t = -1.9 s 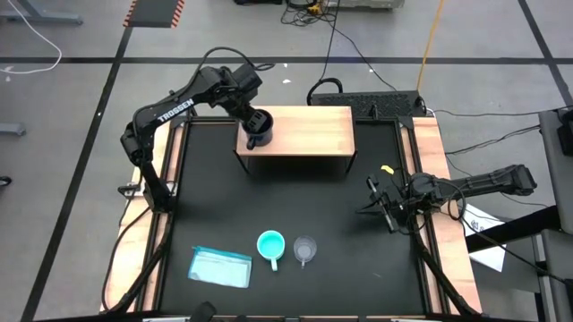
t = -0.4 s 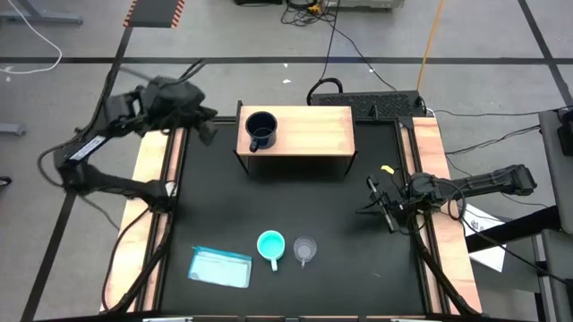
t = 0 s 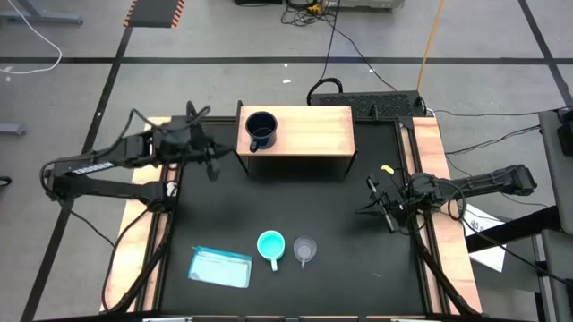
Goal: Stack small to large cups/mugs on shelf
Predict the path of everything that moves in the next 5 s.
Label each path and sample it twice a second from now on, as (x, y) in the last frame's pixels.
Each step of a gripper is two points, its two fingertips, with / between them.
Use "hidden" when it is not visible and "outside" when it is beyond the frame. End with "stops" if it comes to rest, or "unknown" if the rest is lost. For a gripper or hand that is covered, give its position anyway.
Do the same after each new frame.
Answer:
left gripper: (232, 149)/(235, 147) (229, 165)/(230, 163) (237, 182)/(238, 179) (228, 177)/(228, 174) (227, 195)/(227, 192) (227, 206)/(228, 203) (229, 209)/(230, 206) (237, 217)/(238, 214) (251, 226)/(252, 224) (255, 231)/(256, 228) (268, 235)/(269, 233)

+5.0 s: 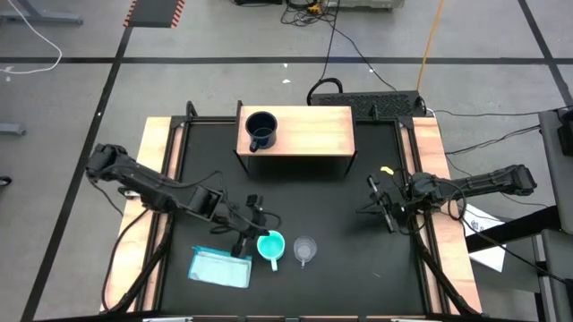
turquoise mug: (271, 247) (271, 247) (271, 247) (271, 247) (271, 247) (271, 247) (271, 247) (269, 248) (268, 246) (266, 238) (259, 228)
left gripper: (268, 235)/(269, 233) (273, 224)/(275, 222) (265, 232)/(268, 230) (258, 242)/(267, 239) (256, 245)/(268, 238) (256, 245)/(269, 237) (256, 246)/(269, 238) (256, 244)/(266, 238) (256, 238)/(260, 235) (253, 228)/(256, 225) (248, 215)/(251, 212)

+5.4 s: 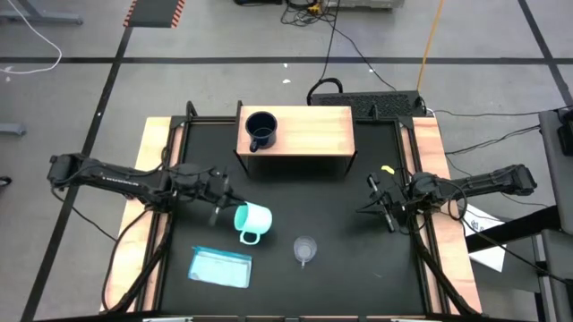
turquoise mug: (253, 221) (253, 216) (256, 211) (275, 185) (286, 167) (291, 155) (295, 143) (295, 135) (293, 131) stops
left gripper: (244, 205)/(246, 201) (245, 200)/(247, 197) (247, 196)/(249, 192) (264, 171)/(265, 167) (273, 154)/(274, 151) (277, 143)/(280, 141) (281, 132)/(285, 130) (281, 126)/(286, 124) stops

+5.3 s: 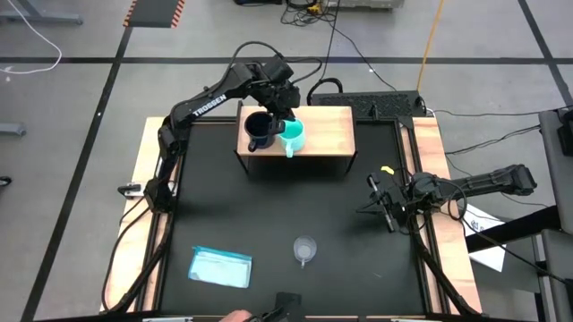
left gripper: (278, 128)/(283, 126) (278, 128)/(283, 126) (278, 128)/(283, 127) (278, 129)/(290, 126) (278, 130)/(298, 123) (276, 132)/(297, 123) (264, 139)/(281, 127) (256, 145)/(271, 134) (249, 142)/(260, 136) (243, 142)/(246, 139) (237, 160)/(238, 157)

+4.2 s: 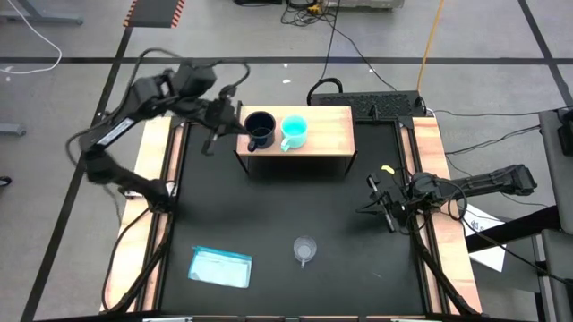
left gripper: (244, 135)/(249, 131) (242, 147)/(244, 143) (233, 171)/(234, 167) (227, 194)/(229, 191) (229, 199)/(230, 197) stops
right gripper: (355, 210)/(356, 213) (355, 210)/(356, 213) (355, 210)/(356, 213) (355, 210)/(356, 213) (355, 210)/(356, 213) (355, 210)/(356, 213) (355, 210)/(356, 213) (355, 210)/(356, 213) (356, 209)/(357, 212) (346, 212)/(348, 216) (333, 216)/(335, 220)

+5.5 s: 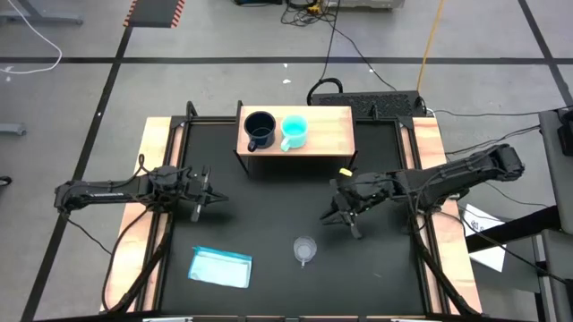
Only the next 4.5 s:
right gripper: (320, 219)/(323, 224) (314, 226)/(321, 231) (309, 232)/(318, 238) (304, 239)/(316, 245) (304, 242)/(318, 248) (305, 245)/(319, 250) (305, 245)/(319, 250) (308, 242)/(318, 246) (311, 239)/(318, 242) (314, 235)/(318, 238)

